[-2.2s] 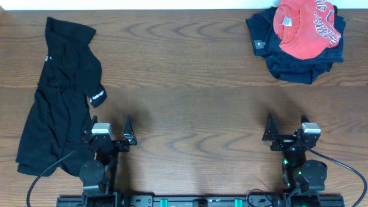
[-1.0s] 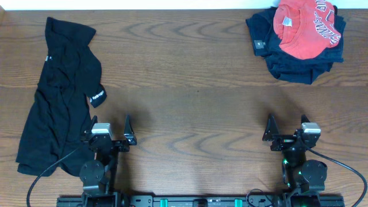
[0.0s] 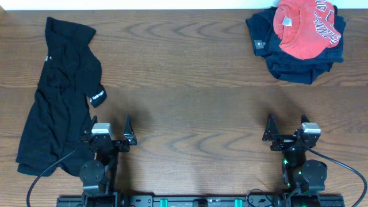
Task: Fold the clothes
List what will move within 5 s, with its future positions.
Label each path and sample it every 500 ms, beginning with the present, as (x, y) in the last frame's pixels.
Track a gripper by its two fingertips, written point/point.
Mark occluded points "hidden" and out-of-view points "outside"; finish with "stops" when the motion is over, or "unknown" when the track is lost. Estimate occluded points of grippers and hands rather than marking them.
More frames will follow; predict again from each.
robot's left gripper: (98, 117)/(128, 116) (98, 117)/(128, 116) (98, 117)/(128, 116) (103, 115)/(133, 116) (104, 108)/(132, 107) (100, 81)/(129, 75) (107, 55)/(134, 49) (56, 63)/(76, 49) (55, 73)/(67, 63) (56, 78)/(64, 71) (58, 76)/(59, 75)
robot's right gripper: (270, 114)/(301, 115) (270, 114)/(301, 115) (272, 114)/(303, 115) (275, 109)/(307, 109) (266, 108)/(298, 102) (252, 69)/(281, 60) (242, 52)/(267, 45) (242, 53)/(265, 45) (238, 59)/(258, 53) stops

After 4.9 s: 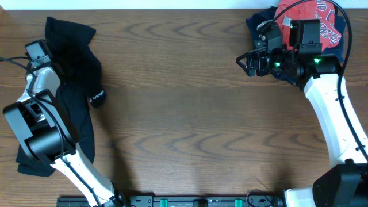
black t-shirt: (60, 100) (61, 100) (63, 99) (70, 93) (95, 71) (147, 45) (156, 47) (141, 45) (139, 50) (132, 65) (128, 66)
robot's left gripper: (57, 76)/(59, 75) (59, 77)/(59, 76) (32, 25)/(32, 24) (34, 2)/(35, 1) outside outside outside outside outside outside outside
robot's right gripper: (237, 60)/(255, 54) (238, 59)/(254, 54) (234, 61)/(251, 55) (191, 70)/(204, 59) (158, 79)/(170, 70) (215, 51)/(229, 50) (201, 64)/(215, 59) (185, 67)/(200, 60) (178, 68)/(192, 60) (173, 78)/(184, 69) (151, 90)/(162, 76)

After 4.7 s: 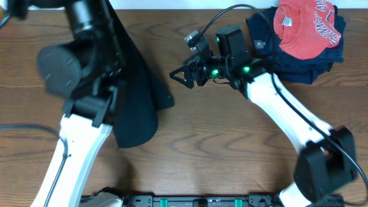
black t-shirt: (125, 78) (129, 59) (131, 58) (142, 55) (164, 52) (177, 65) (185, 79) (190, 80) (192, 64) (189, 67) (189, 69)
robot's left gripper: outside outside outside outside outside (35, 20)/(36, 19) (63, 29)/(64, 28) (112, 27)/(112, 27) (96, 25)/(96, 25) (96, 20)/(97, 20) (96, 20)/(97, 20)
robot's right gripper: (170, 75)/(182, 64) (139, 95)/(153, 80) (142, 75)/(164, 63) (164, 70)/(164, 70) (224, 57)/(224, 57) (246, 73)/(246, 73) (237, 69)/(237, 69) (233, 67)/(233, 67) (238, 44)/(238, 44) (215, 46)/(231, 39) (167, 88)/(178, 77)

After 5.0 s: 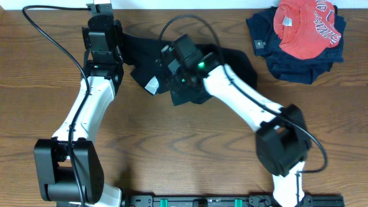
black t-shirt: (189, 69) (189, 69) (189, 69) (189, 69) (189, 70) (189, 70) (176, 63) (156, 50) (153, 38) (154, 26) (154, 14)
robot's left gripper: (96, 20)/(97, 20) (95, 21)/(96, 21) (95, 21)/(96, 21) (95, 21)/(96, 21) (97, 25)/(98, 25) (98, 26)/(99, 26) (82, 17)/(83, 17) (42, 6)/(43, 6) outside outside outside
robot's right gripper: (167, 88)/(178, 77) (169, 97)/(180, 86) (176, 99)/(182, 93) (178, 97)/(184, 91) (172, 104)/(182, 93) (181, 95)/(181, 95) (213, 38)/(213, 38) (261, 3)/(261, 3) outside outside outside

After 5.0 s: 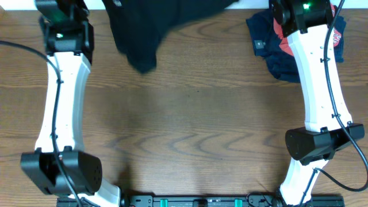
black t-shirt: (154, 14) (161, 32) (168, 49) (170, 55) (171, 81) (182, 94) (183, 91) (183, 89) stops
robot's left gripper: outside (64, 1)/(65, 1) (89, 58)/(90, 58) (90, 84)/(91, 84) (93, 105)/(93, 105) (116, 125)/(117, 125) (124, 100)/(125, 100) (128, 90)/(128, 90) (127, 82)/(128, 81) (127, 77)/(128, 77) (116, 65)/(138, 62)
robot's right gripper: outside outside (254, 32)/(254, 32) (257, 54)/(257, 54) (258, 83)/(258, 83) (254, 118)/(254, 118) (253, 116)/(253, 116) (258, 104)/(258, 104) (258, 104)/(258, 104) (256, 103)/(260, 103) (249, 95)/(267, 97)

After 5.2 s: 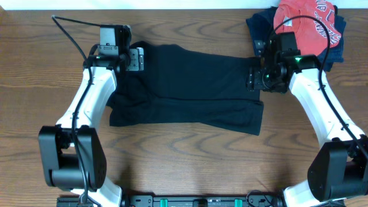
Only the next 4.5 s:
black t-shirt: (182, 87) (182, 87) (181, 87) (172, 89) (160, 92) stops
robot's left gripper: (117, 56)/(139, 56) (119, 65)/(139, 67) (114, 78)/(135, 76) (97, 97)/(115, 87) (89, 106)/(107, 94) (82, 102)/(106, 91) (81, 64)/(103, 53) (91, 49)/(112, 42) (103, 60)/(120, 57) (110, 59)/(114, 58)
robot's right gripper: (247, 83)/(266, 84) (241, 84)/(262, 84) (241, 84)/(262, 84) (240, 79)/(261, 79) (239, 72)/(260, 71) (235, 63)/(261, 59) (234, 57)/(259, 52) (230, 60)/(255, 55) stops

